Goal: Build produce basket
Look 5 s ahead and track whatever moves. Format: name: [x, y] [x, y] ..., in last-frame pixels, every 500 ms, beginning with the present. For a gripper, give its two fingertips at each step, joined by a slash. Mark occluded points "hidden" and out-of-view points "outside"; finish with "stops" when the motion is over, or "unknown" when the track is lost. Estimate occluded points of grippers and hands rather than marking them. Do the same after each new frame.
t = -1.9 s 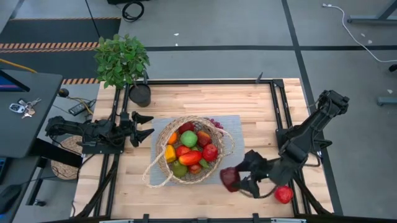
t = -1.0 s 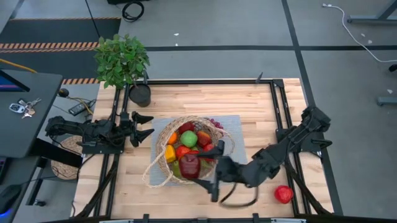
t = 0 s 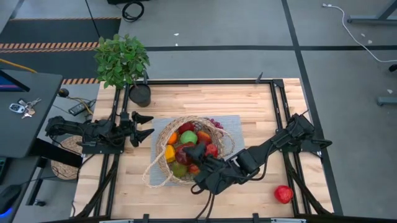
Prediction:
dark red apple: [185, 155] [185, 154] [184, 155] [183, 153] [185, 151] [189, 155] hidden [205, 164] stops
robot's right gripper: [190, 160]/[184, 149] [191, 157]/[182, 150] [190, 158]/[182, 149] [183, 158]/[184, 139] [184, 161]/[189, 143] [185, 164]/[191, 147] [188, 171]/[193, 152] [228, 195]/[234, 177] [269, 200]/[281, 186] [279, 203]/[290, 189] [279, 201]/[291, 188]

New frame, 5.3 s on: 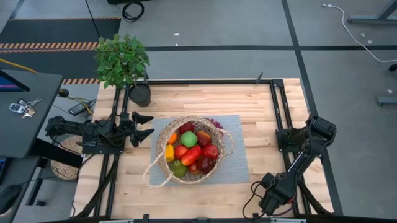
bright red pomegranate: [283, 194] [266, 193] [239, 190] [211, 183] [200, 177] [196, 169] [193, 163] [192, 164] [189, 161] [185, 153] [187, 163]
robot's right gripper: [281, 201]/[292, 188] [276, 198]/[285, 186] [237, 197]/[243, 181] [208, 195]/[212, 175] [199, 190]/[203, 169] [196, 179]/[197, 160] [197, 167]/[191, 157] [197, 170]/[189, 161] [189, 171]/[188, 151] [185, 162]/[190, 143] [189, 164]/[195, 148]

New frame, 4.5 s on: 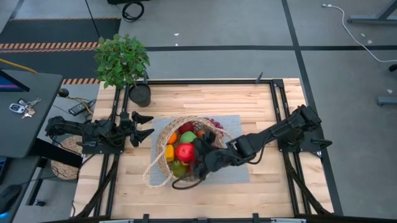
bright red pomegranate: [185, 153] [187, 163] [189, 172] stops
robot's right gripper: [185, 162]/[190, 143] [189, 164]/[195, 148] [190, 169]/[197, 153] [225, 170]/[236, 155] [238, 172]/[251, 159] [245, 152]/[256, 142] [239, 132]/[248, 122] [224, 128]/[229, 116] [216, 135]/[220, 124] [217, 130]/[221, 121] [217, 124]/[220, 118]

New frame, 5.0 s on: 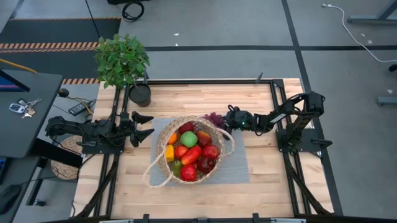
purple grape bunch: [214, 121] [215, 120] [216, 119] [218, 117] [219, 115] [219, 115] [218, 114] [216, 113] [220, 112] [231, 115] [218, 122]
robot's right gripper: [217, 124]/[220, 118] [216, 119]/[218, 113] [214, 116]/[217, 109] [215, 116]/[218, 110] [216, 118]/[221, 106] [217, 119]/[223, 108] [218, 117]/[222, 110] [217, 115]/[220, 110] [216, 114]/[218, 108] [231, 117]/[231, 110] [215, 124]/[215, 115]

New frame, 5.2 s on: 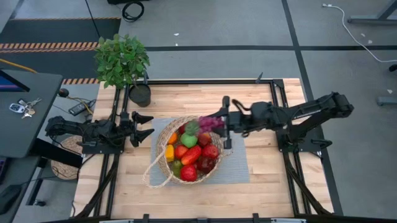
purple grape bunch: [206, 125] [192, 141] [187, 146] [186, 155] [187, 160] stops
robot's right gripper: [203, 127]/[202, 118] [190, 139]/[189, 131] [186, 139]/[184, 135] [187, 145]/[183, 136] [199, 132]/[199, 115] [231, 135]/[229, 116] [248, 139]/[245, 122] [250, 138]/[247, 124] [248, 127]/[248, 118] stops

